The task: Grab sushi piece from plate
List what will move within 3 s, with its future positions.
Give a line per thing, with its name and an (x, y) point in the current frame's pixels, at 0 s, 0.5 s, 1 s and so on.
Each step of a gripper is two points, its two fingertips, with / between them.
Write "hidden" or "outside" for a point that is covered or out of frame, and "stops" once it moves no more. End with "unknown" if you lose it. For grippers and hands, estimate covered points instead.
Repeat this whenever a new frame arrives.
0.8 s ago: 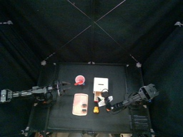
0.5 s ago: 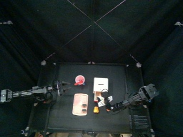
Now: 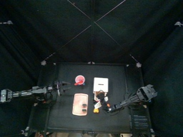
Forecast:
robot's right gripper: (92, 100)/(97, 96) (86, 105)/(89, 100) (84, 108)/(86, 102) (83, 107)/(86, 101) (82, 107)/(85, 102) (83, 106)/(85, 102) (82, 105)/(84, 102)

